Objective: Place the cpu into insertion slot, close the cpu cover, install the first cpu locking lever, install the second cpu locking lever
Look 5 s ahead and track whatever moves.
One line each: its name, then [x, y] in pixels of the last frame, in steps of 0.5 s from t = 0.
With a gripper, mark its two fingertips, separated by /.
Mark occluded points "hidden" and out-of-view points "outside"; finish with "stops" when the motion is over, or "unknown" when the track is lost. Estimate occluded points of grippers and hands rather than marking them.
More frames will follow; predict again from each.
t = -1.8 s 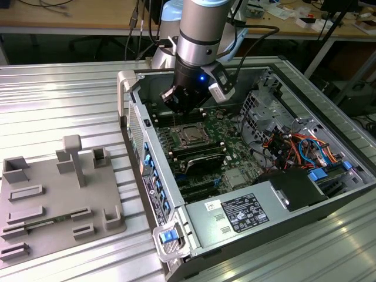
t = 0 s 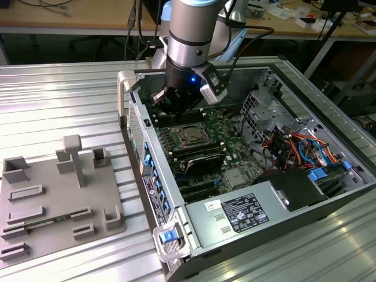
gripper: [178, 119]/[178, 119] [178, 119]/[178, 119] [178, 119]/[178, 119] [177, 118]/[177, 118] [176, 116]/[176, 116] [175, 115]/[175, 115] [176, 114]/[176, 114] [176, 114]/[176, 114] [174, 115]/[174, 115] [172, 115]/[172, 115] [171, 113]/[171, 113]

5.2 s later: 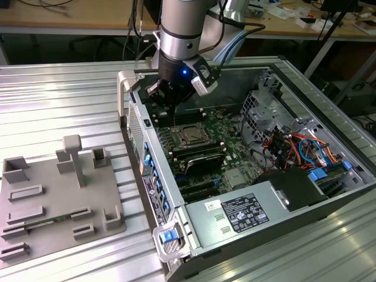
first metal cpu locking lever: [175, 120] [177, 120] [179, 120] [182, 120] [184, 120] stops
gripper: [172, 112]/[172, 112] [177, 111]/[177, 112] [184, 111]/[183, 111] [186, 111]/[185, 111] [186, 111]/[186, 111] [186, 111]/[186, 111] [186, 112]/[186, 112] [186, 113]/[186, 114] [186, 115]/[186, 115] [188, 115]/[187, 115] [190, 116]/[189, 116]

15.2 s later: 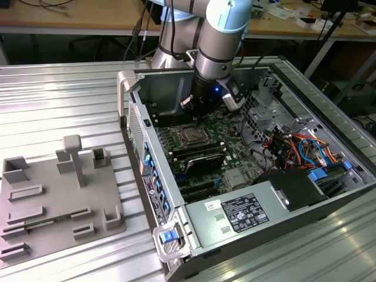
gripper: [198, 121]/[198, 121] [199, 121]/[198, 121] [203, 122]/[203, 122] [203, 122]/[203, 122] [205, 122]/[205, 122] [207, 122]/[206, 122] [207, 121]/[207, 122] [209, 122]/[209, 122] [211, 124]/[210, 124] [213, 128]/[212, 128] [211, 131]/[211, 131]

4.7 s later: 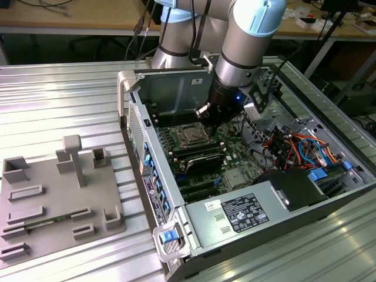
gripper: [213, 130]/[212, 130] [210, 132]/[209, 132] [209, 135]/[208, 135] [204, 136]/[203, 136] [201, 137]/[201, 137] [198, 138]/[197, 138] [194, 139]/[194, 140] [192, 140]/[192, 140] [191, 141]/[190, 141] stops

